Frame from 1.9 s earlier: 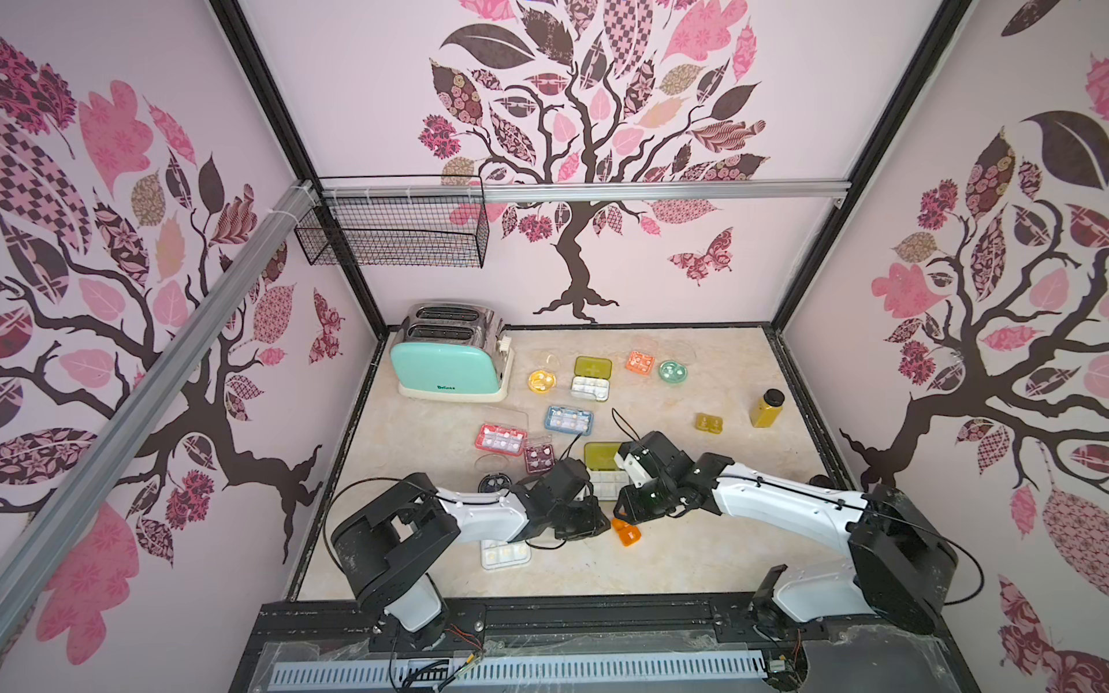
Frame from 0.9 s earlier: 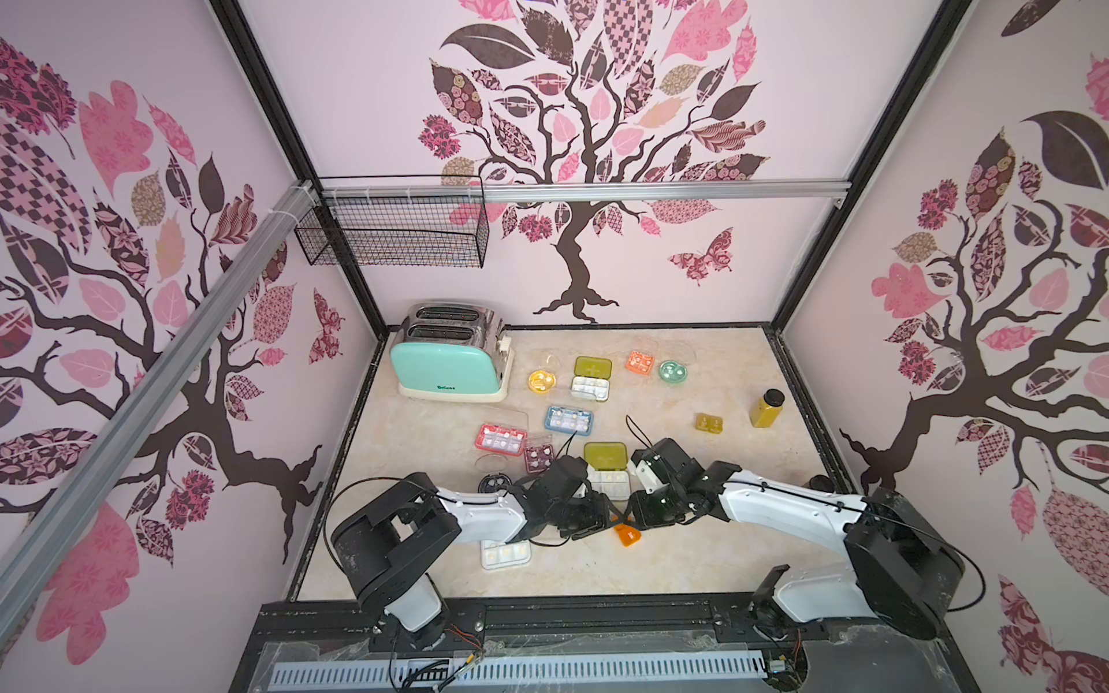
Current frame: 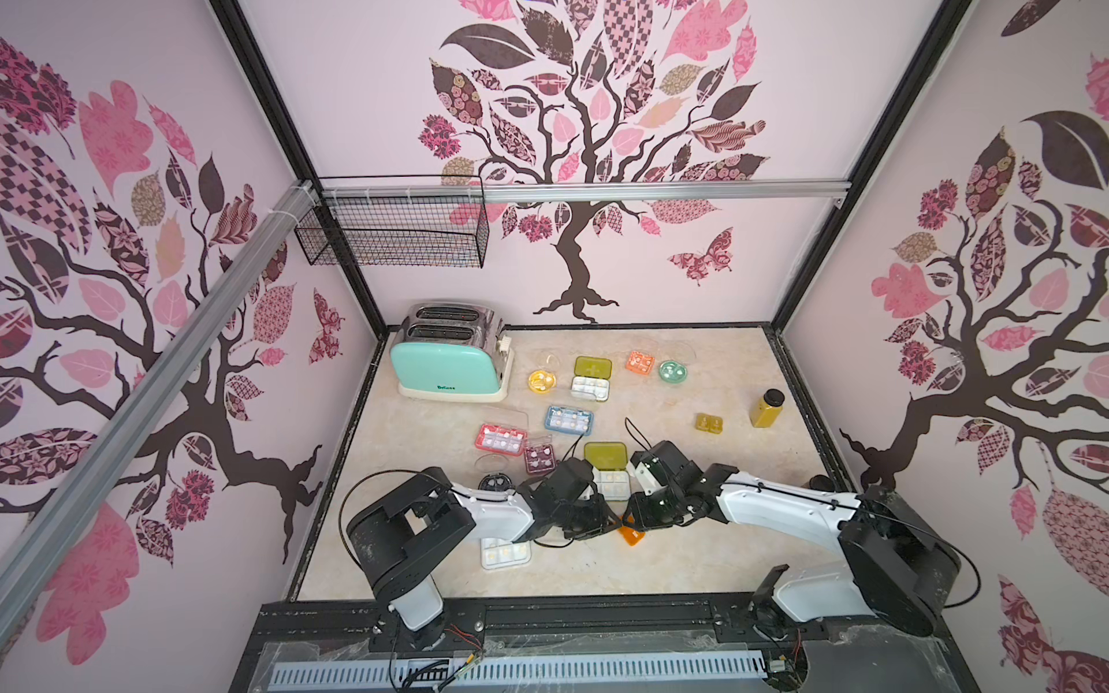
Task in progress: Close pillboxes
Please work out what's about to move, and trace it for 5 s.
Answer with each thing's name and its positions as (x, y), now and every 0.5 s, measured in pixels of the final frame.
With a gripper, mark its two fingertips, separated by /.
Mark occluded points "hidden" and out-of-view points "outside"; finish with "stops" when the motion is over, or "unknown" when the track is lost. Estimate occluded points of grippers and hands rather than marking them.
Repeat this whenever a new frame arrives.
small orange pillbox: (631, 532) (629, 534) (628, 534) (627, 534) (627, 534) (628, 534) (632, 534) (654, 507) (681, 472) (697, 456) (700, 456)
robot's left gripper: (613, 527)/(620, 525) (615, 524)/(621, 522) (617, 521)/(621, 520) (599, 517)/(617, 512) (557, 491)/(577, 487) (547, 503)/(568, 500) stops
robot's right gripper: (622, 523)/(634, 522) (624, 524)/(634, 524) (624, 524)/(635, 524) (621, 516)/(647, 514) (616, 529)/(652, 523) (616, 533)/(643, 527) (621, 535)/(641, 529) (636, 516)/(654, 512) (677, 461)/(695, 461) (688, 454)/(709, 451) (685, 446)/(706, 445)

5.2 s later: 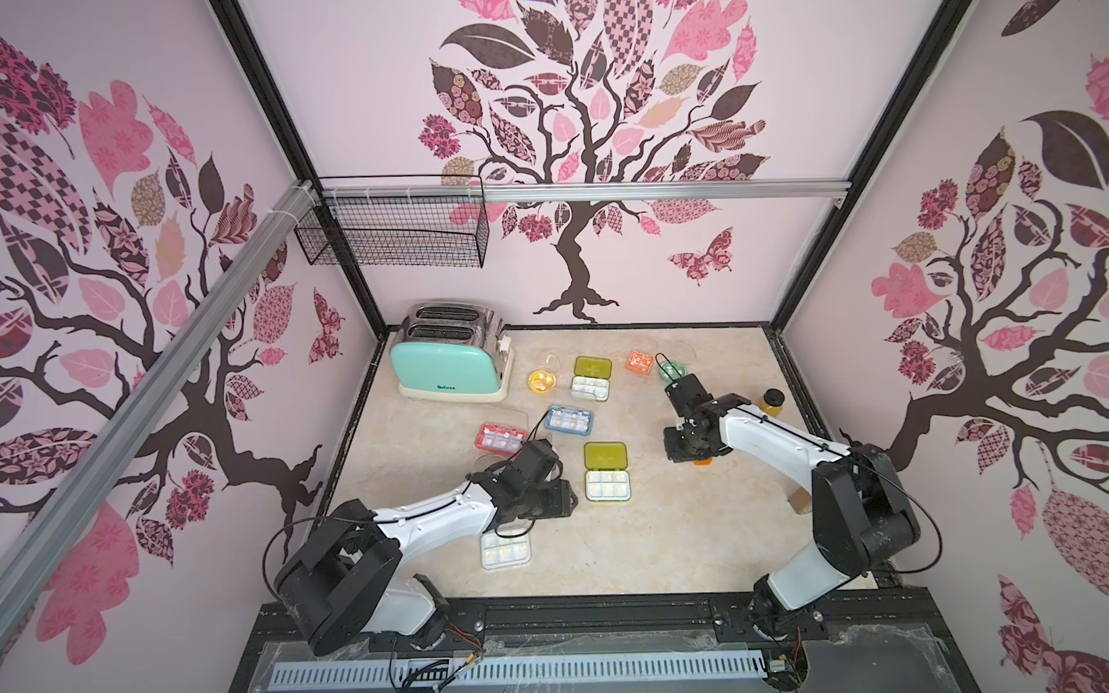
robot's left gripper: (556, 504)/(577, 502) (556, 499)/(576, 497) (554, 499)/(575, 497) (567, 496)/(584, 494) (576, 492)/(593, 491) (575, 494)/(586, 495) (568, 499)/(581, 500) (569, 515)/(581, 517) (576, 520)/(584, 521) stops
robot's right gripper: (675, 453)/(687, 453) (691, 462)/(702, 462) (692, 435)/(709, 435) (655, 464)/(668, 466) (641, 463)/(660, 464) (648, 462)/(668, 463) (632, 454)/(651, 454) (613, 441)/(629, 439) (606, 452)/(621, 452) stops

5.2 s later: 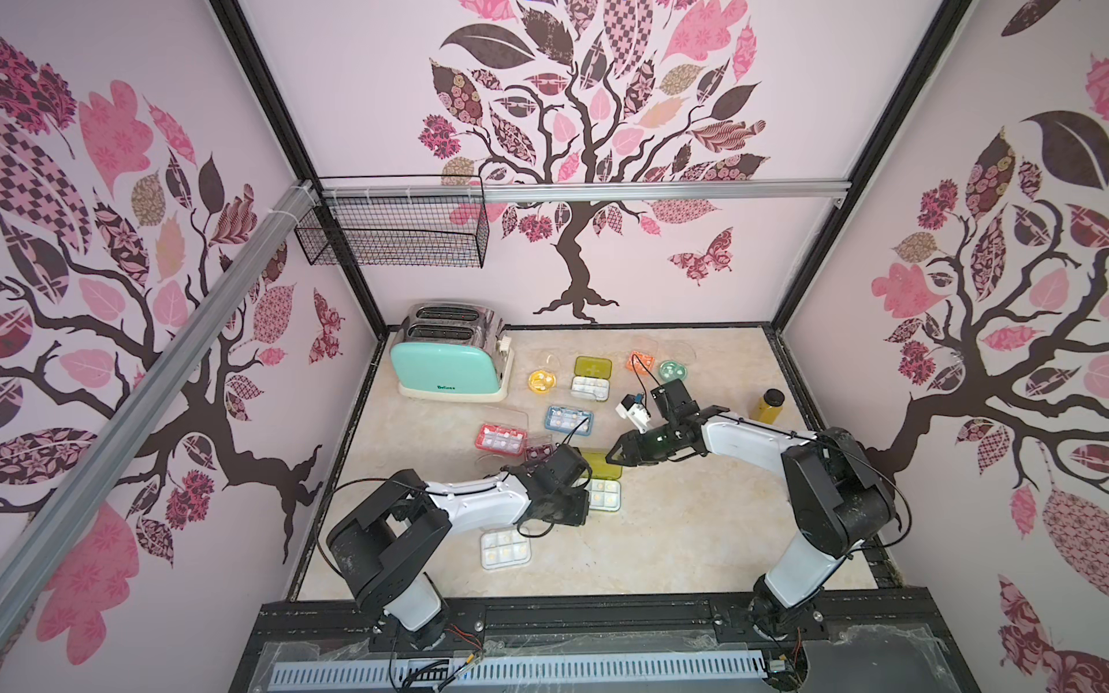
robot's left gripper: (578, 513)/(585, 514) (575, 508)/(581, 509) (559, 487)/(576, 488) (561, 492)/(586, 496) (567, 495)/(585, 497) (574, 496)/(588, 497) (582, 503)/(599, 503) (531, 463)/(552, 461) (512, 479)/(533, 477) (514, 482)/(535, 481) (481, 474)/(502, 469)
robot's right gripper: (606, 461)/(618, 461) (609, 477)/(621, 478) (617, 482)/(632, 485) (609, 500)/(627, 503) (609, 506)/(624, 508) (609, 502)/(624, 503) (620, 490)/(653, 484) (612, 476)/(647, 454) (595, 491)/(639, 487) (581, 499)/(624, 492) (562, 526)/(591, 518)

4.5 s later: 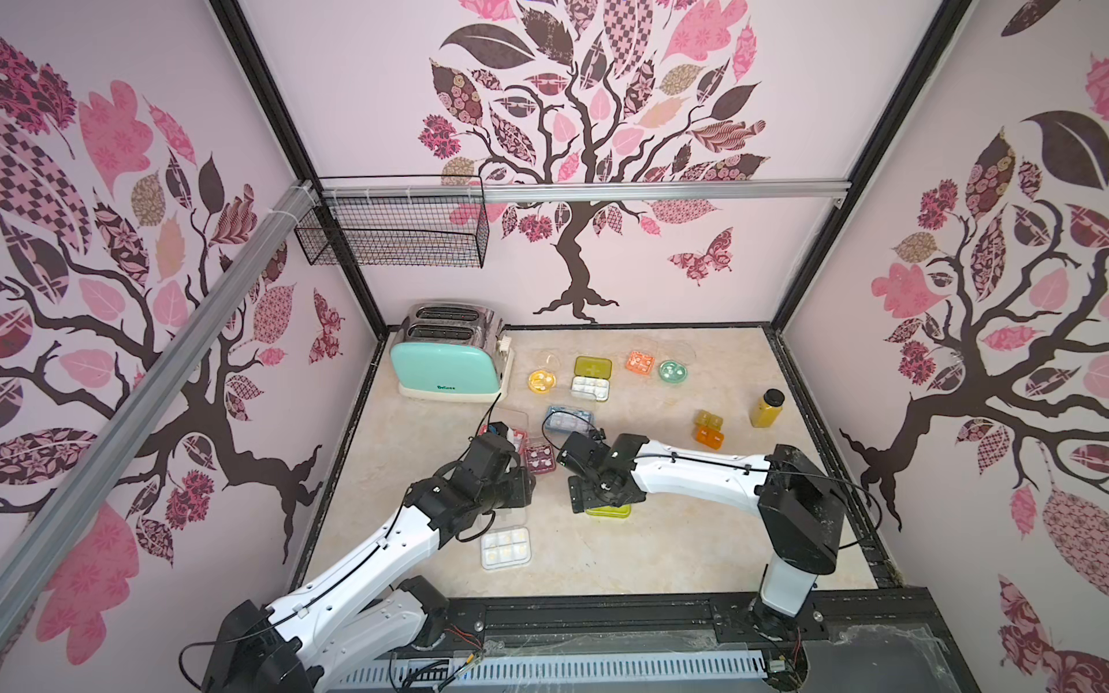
white pillbox with lime-green lid: (607, 499) hidden (608, 499) (615, 498) (642, 497) (653, 498) stops
white pillbox with clear lid: (504, 532) (504, 532) (504, 532) (504, 532) (504, 532) (504, 532) (504, 532) (511, 530) (532, 524) (560, 516) (573, 512)
robot's left gripper: (514, 482)/(535, 481) (481, 474)/(502, 469) (470, 483)/(492, 474) (468, 485)/(490, 476) (471, 491)/(494, 483) (466, 518)/(490, 506) (478, 543)/(495, 535) (485, 547)/(498, 541) (501, 538)/(511, 535) (533, 521)/(542, 519) (565, 478)/(575, 477)
robot's right gripper: (581, 499)/(624, 492) (562, 526)/(591, 518) (560, 515)/(580, 512) (567, 498)/(587, 495) (596, 484)/(616, 483) (593, 472)/(621, 468) (590, 478)/(620, 471) (589, 479)/(618, 472) (591, 479)/(620, 472) (592, 477)/(620, 469) (600, 482)/(625, 473)

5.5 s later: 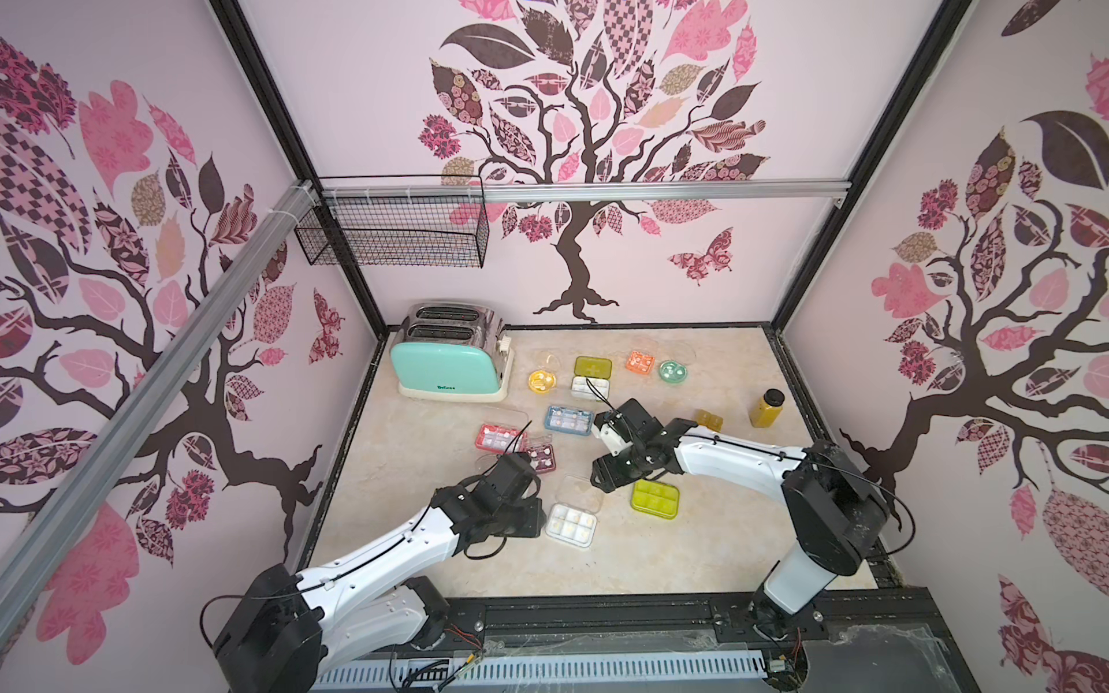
robot's left gripper: (534, 519)/(546, 520) (537, 544)/(542, 544) (548, 540)/(549, 540) (552, 534)/(553, 534) (556, 529)/(557, 529) (558, 525)/(559, 525) (542, 504)/(550, 504) (541, 484)/(562, 486) (539, 485)/(564, 488) (556, 498)/(579, 498) (542, 506)/(572, 509)
robot's right gripper: (593, 482)/(614, 473) (587, 489)/(604, 482) (589, 491)/(603, 486) (588, 490)/(601, 485) (581, 487)/(593, 482) (571, 494)/(585, 489) (580, 493)/(604, 490) (584, 507)/(609, 509) (583, 508)/(608, 509) (598, 498)/(621, 500) (591, 518)/(612, 519)

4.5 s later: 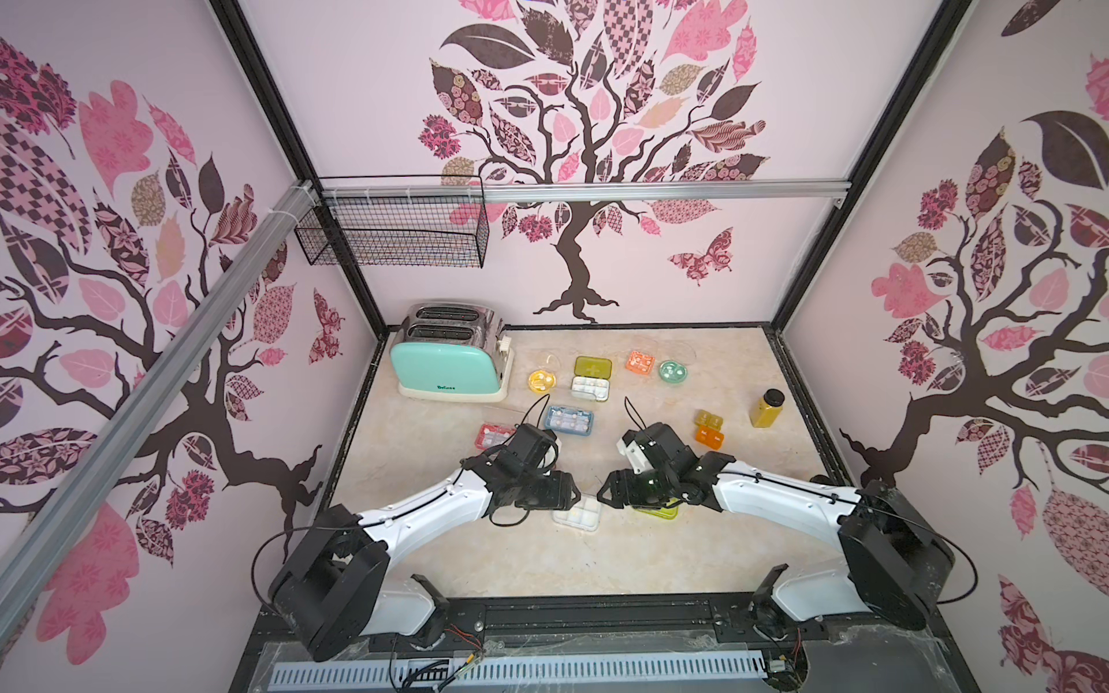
white pillbox with lime-green lid: (655, 499) (655, 499) (655, 499) (655, 499) (655, 499) (655, 499) (655, 499) (652, 513) (653, 518) (661, 516) (669, 516)
white pillbox with clear lid: (577, 511) (579, 511) (580, 511) (580, 511) (580, 511) (587, 511) (594, 513) (598, 513) (604, 513) (612, 515) (622, 518)
robot's left gripper: (556, 498)/(579, 498) (542, 506)/(572, 509) (549, 510)/(571, 512) (555, 509)/(573, 510) (556, 508)/(572, 507) (563, 511)/(578, 508) (571, 518)/(584, 515) (574, 517)/(588, 514) (580, 516)/(593, 513) (591, 522)/(604, 521) (597, 520)/(614, 520)
robot's right gripper: (598, 498)/(621, 500) (591, 518)/(612, 519) (591, 520)/(607, 520) (593, 519)/(607, 519) (614, 462)/(630, 462) (650, 469)/(665, 468) (644, 480)/(657, 480) (640, 494)/(652, 492) (629, 498)/(641, 495) (626, 483)/(641, 481) (622, 476)/(641, 476)

